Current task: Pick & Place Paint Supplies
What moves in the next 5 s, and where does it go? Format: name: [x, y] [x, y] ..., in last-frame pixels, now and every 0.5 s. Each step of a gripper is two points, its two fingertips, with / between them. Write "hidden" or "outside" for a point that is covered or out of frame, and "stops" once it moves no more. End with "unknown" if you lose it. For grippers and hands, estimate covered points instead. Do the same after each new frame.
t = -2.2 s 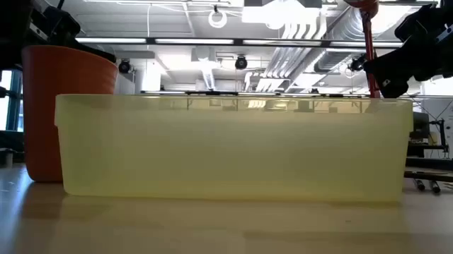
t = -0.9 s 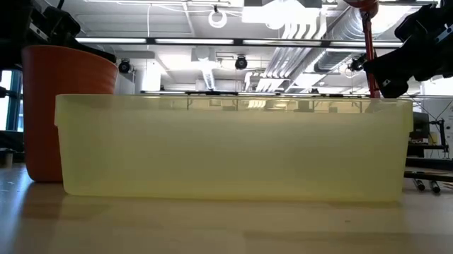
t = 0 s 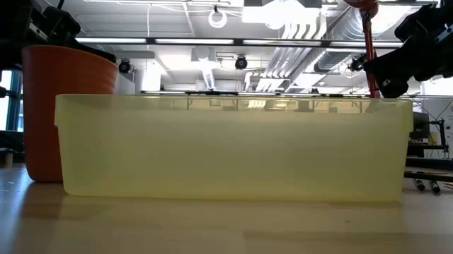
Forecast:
robot's left gripper: [114, 64]/[114, 64] [114, 64]/[114, 64] [115, 64]/[115, 64] [115, 64]/[115, 64] [114, 64]/[114, 64] [114, 65]/[114, 65] [114, 65]/[114, 65] [114, 65]/[114, 65] [114, 64]/[114, 64] [116, 39]/[116, 39] [116, 31]/[116, 31]
robot's right gripper: [363, 68]/[363, 68] [363, 68]/[363, 68] [363, 68]/[363, 68] [363, 68]/[363, 68] [363, 68]/[363, 68] [363, 68]/[363, 68] [363, 68]/[363, 68] [363, 68]/[363, 68] [364, 69]/[363, 69] [361, 56]/[361, 56] [358, 38]/[358, 38]

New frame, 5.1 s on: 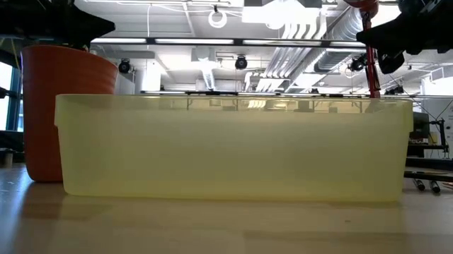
robot's left gripper: [117, 29]/[117, 29] [126, 16]/[126, 16] outside outside outside outside outside outside outside outside outside
robot's right gripper: [357, 38]/[356, 38] [342, 21]/[342, 21] outside outside outside [323, 6]/[323, 6] [316, 35]/[316, 35] [312, 54]/[312, 54] [317, 50]/[317, 50] [314, 71]/[314, 71] [311, 71]/[312, 71]

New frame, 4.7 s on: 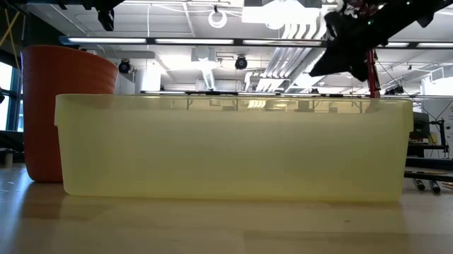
robot's left gripper: outside outside outside outside outside [144, 0]/[144, 0] stops
robot's right gripper: [310, 75]/[310, 75] [311, 70]/[311, 70] [309, 69]/[309, 69] [302, 73]/[311, 80] [304, 75]/[311, 79] [309, 80]/[313, 83] [300, 92]/[308, 97] [298, 99]/[307, 103] [298, 103]/[306, 106] [298, 103]/[306, 106] [296, 108]/[304, 112]

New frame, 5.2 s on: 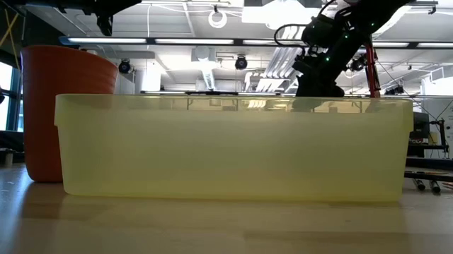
yellow paint bottle with white cap: [303, 139] [303, 139] [303, 139] [303, 139] [303, 139] [302, 139] [302, 138] [301, 137] [299, 106] [289, 62] [277, 26]
robot's right gripper: [296, 109]/[304, 112] [294, 108]/[302, 112] [293, 108]/[301, 111] [293, 107]/[301, 111] [293, 107]/[301, 111] [295, 105]/[301, 108] [297, 104]/[302, 106] [298, 104]/[303, 106] [299, 76]/[304, 79] [294, 8]/[297, 13] outside

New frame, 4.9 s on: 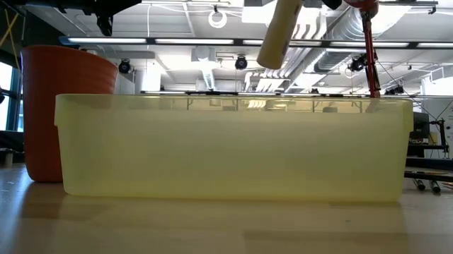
yellow paint bottle with white cap: [282, 27] [262, 20] [245, 31] [238, 52] [237, 72] [237, 92] [236, 106] [235, 116] stops
robot's left gripper: [144, 1]/[144, 1] [144, 1]/[144, 1] [144, 2]/[144, 2] [144, 2]/[144, 2] [144, 2]/[144, 2] [143, 9]/[143, 9] [143, 9]/[143, 9] [143, 11]/[143, 11] stops
robot's right gripper: outside outside outside [245, 1]/[248, 13] [243, 1]/[246, 14] [236, 32]/[241, 41] [228, 51]/[233, 59] [229, 56]/[234, 63] stops

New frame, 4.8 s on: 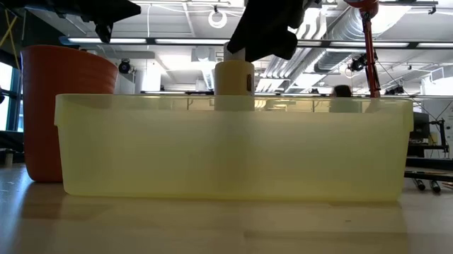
robot's right gripper: [231, 51]/[236, 64] [229, 49]/[237, 67] [252, 16]/[256, 38] [291, 8]/[296, 31] [313, 45]/[330, 58] [314, 63]/[331, 71] [292, 89]/[306, 95] [282, 115]/[296, 118] [281, 119]/[294, 122] [283, 122]/[294, 125] [285, 122]/[292, 124]

